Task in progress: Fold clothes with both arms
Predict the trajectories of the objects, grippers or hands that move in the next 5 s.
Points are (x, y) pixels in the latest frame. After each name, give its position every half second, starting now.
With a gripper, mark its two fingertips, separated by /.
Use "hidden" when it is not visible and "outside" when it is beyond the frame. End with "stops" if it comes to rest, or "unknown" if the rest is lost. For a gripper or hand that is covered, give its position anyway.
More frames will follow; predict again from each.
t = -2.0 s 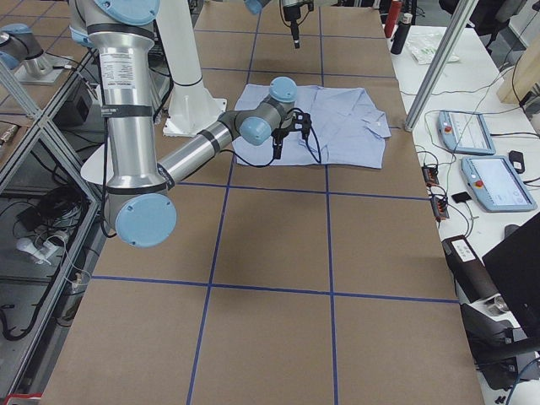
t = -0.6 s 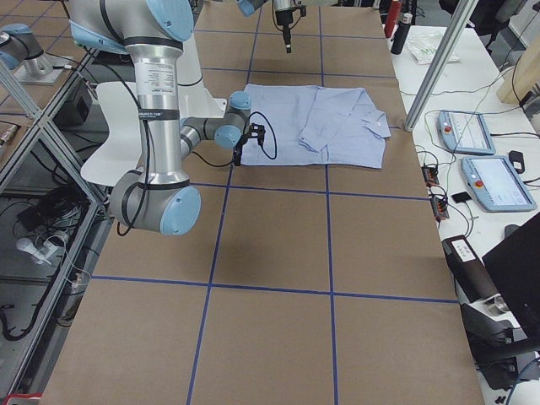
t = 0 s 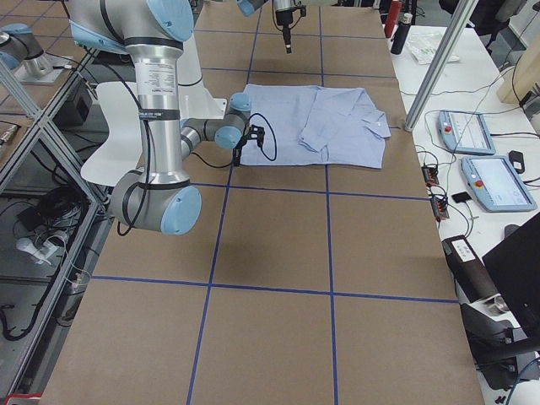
robot's left gripper: (289, 50)/(289, 54) (289, 50)/(289, 54) (289, 50)/(289, 54) (289, 50)/(289, 54) (289, 50)/(289, 54) (289, 49)/(289, 54) (289, 50)/(289, 54) (284, 53)/(286, 57) (274, 61)/(277, 66) stops

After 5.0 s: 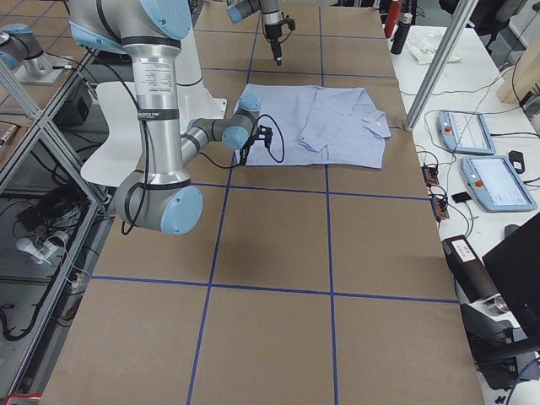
robot's left gripper: (276, 61)/(279, 66) (276, 61)/(279, 66) (276, 61)/(279, 66) (276, 61)/(279, 66) (277, 61)/(279, 66) (277, 60)/(279, 65) (277, 60)/(279, 64) (274, 61)/(277, 66) (252, 74)/(256, 79) (243, 81)/(247, 87) (243, 82)/(247, 88)
robot's right gripper: (243, 155)/(243, 164) (243, 156)/(242, 164) (242, 158)/(241, 166) (241, 158)/(240, 166) (240, 159)/(240, 166) (239, 160)/(238, 164) (239, 161)/(239, 161) (240, 156)/(240, 157) (242, 152)/(242, 152) stops

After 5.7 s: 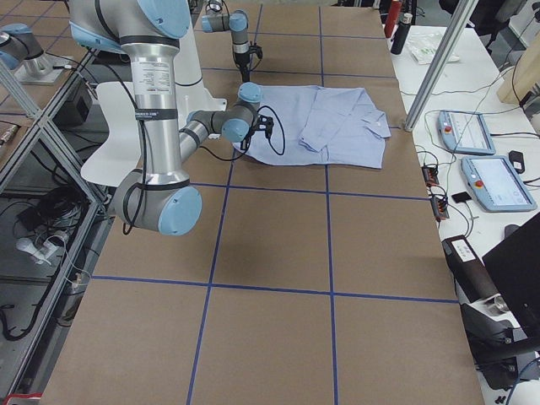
robot's left gripper: (244, 82)/(247, 88) (244, 85)/(247, 91) (246, 86)/(248, 91) (248, 84)/(250, 90) (250, 84)/(252, 90) (249, 85)/(251, 90) (249, 86)/(250, 89) (250, 86)/(250, 87) (249, 82)/(249, 82) (241, 78)/(241, 78) (236, 75)/(236, 75)
robot's right gripper: (243, 149)/(243, 149) (243, 149)/(243, 150) (243, 150)/(243, 150) (243, 150)/(243, 150) (243, 150)/(243, 150) (243, 150)/(243, 150) (243, 150)/(243, 150) (243, 150)/(243, 150) (241, 147)/(241, 147) (229, 143)/(229, 143) (226, 141)/(226, 141)

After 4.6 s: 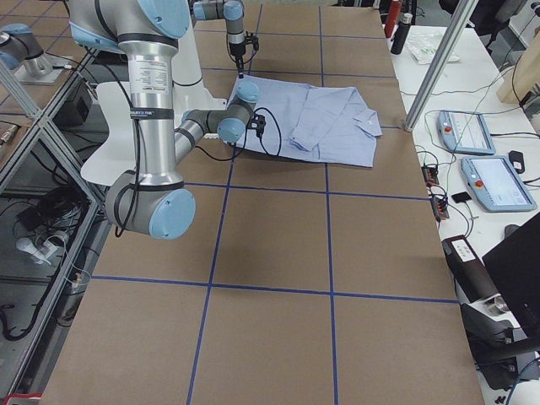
light blue shirt: (303, 121) (303, 121) (302, 121) (309, 122) (318, 123) (322, 122) (325, 121) (328, 120) stops
robot's left gripper: (240, 78)/(240, 78) (236, 74)/(236, 75) (251, 70)/(251, 70) (272, 60)/(272, 60) (280, 58)/(280, 58) (291, 62)/(291, 62) (304, 55)/(304, 55) (319, 55)/(320, 55) (331, 54)/(331, 54) (337, 62)/(338, 62) (339, 65)/(339, 65)
robot's right gripper: (228, 143)/(228, 143) (228, 140)/(228, 141) (250, 139)/(250, 140) (269, 140)/(269, 141) (284, 137)/(284, 138) (297, 131)/(297, 131) (311, 128)/(311, 129) (326, 124)/(326, 125) (339, 124)/(339, 124) (345, 127)/(345, 127) (352, 133)/(352, 133)

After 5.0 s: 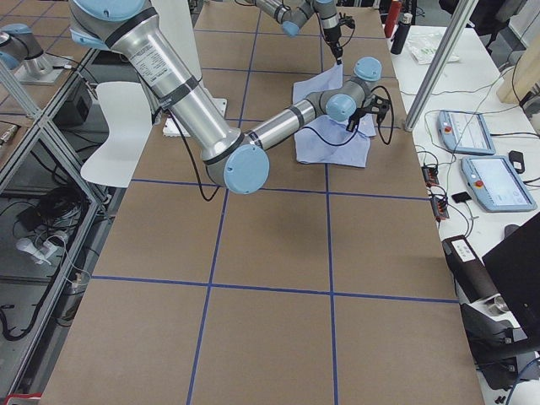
robot's left gripper: (339, 65)/(339, 65) (342, 70)/(342, 70) (343, 73)/(343, 73) (344, 75)/(344, 75) (344, 77)/(344, 77) (344, 78)/(345, 78) (342, 74)/(346, 79) (340, 66)/(346, 72) (338, 62)/(344, 68) stops
robot's right gripper: (352, 132)/(352, 133) (355, 140)/(355, 141) (353, 143)/(353, 143) (352, 148)/(352, 148) (352, 150)/(352, 151) (352, 149)/(352, 150) (354, 145)/(351, 155) (341, 138)/(335, 155) (315, 147)/(310, 163) (303, 151)/(298, 168) (298, 155)/(295, 166)

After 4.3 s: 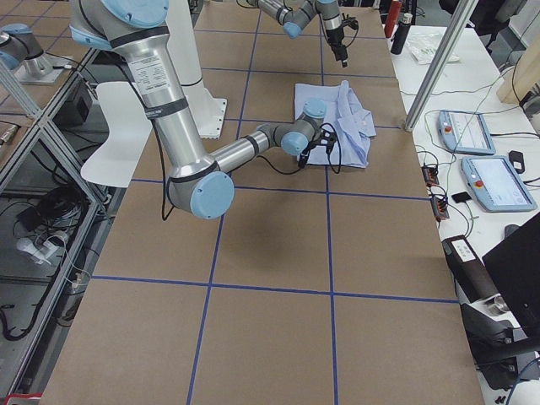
light blue shirt: (332, 125) (332, 125) (332, 125) (332, 126) (309, 133) (283, 142) (268, 147) (261, 149) (256, 150) stops
robot's left gripper: (338, 61)/(344, 68) (338, 61)/(344, 67) (337, 59)/(343, 66) (337, 59)/(343, 65) (337, 59)/(343, 65) (331, 63)/(337, 69) (329, 64)/(335, 70) (327, 65)/(333, 71) (313, 71)/(317, 76) (288, 85)/(293, 91) (273, 97)/(278, 103)
robot's right gripper: (307, 150)/(302, 166) (300, 152)/(296, 168) (297, 160)/(297, 161) (297, 158)/(297, 159) (265, 155)/(264, 156) (222, 143)/(222, 143) (203, 139)/(203, 139) (195, 142)/(195, 142) (209, 135)/(203, 144) (254, 117)/(245, 136) (277, 110)/(272, 130)

